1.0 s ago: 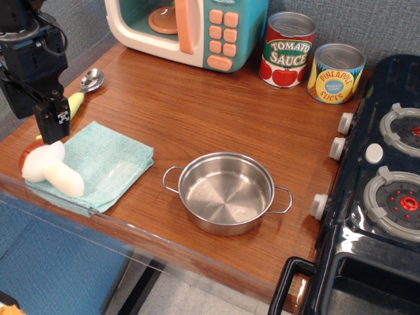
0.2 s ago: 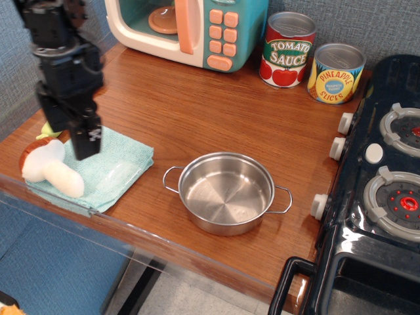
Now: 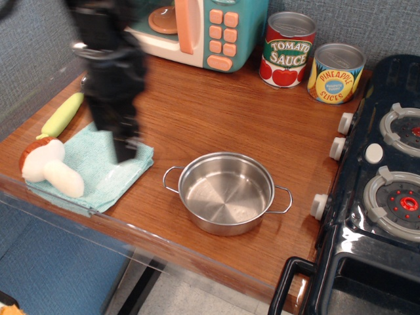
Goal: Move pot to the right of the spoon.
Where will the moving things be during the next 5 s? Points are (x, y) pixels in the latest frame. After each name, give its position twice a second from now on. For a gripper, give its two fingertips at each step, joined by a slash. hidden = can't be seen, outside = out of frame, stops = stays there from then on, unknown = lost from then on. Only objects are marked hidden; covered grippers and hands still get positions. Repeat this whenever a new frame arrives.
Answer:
small steel pot: (226, 193) (226, 193) (226, 193) (225, 190) (218, 176) (218, 176) (218, 176) (217, 174) (208, 171) (196, 157) (167, 96)
black robot gripper: (102, 128)/(125, 159) (193, 179)/(210, 223) (229, 211)/(247, 259) (231, 211)/(239, 230) (221, 155)/(226, 161) (217, 162)/(230, 182) (211, 167)/(234, 206) (210, 184)/(226, 215) (215, 199)/(221, 216) (210, 184)/(215, 193) (188, 116)/(194, 123)

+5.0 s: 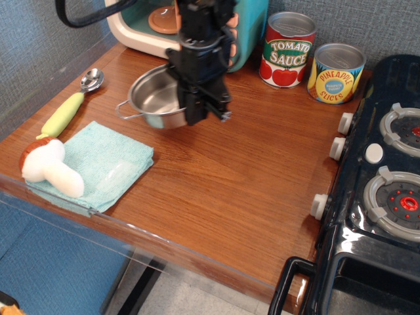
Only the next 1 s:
small steel pot: (167, 96) (146, 99) (141, 100)
black robot gripper: (188, 116)/(194, 123) (166, 114)/(172, 121) (155, 103)/(171, 114)

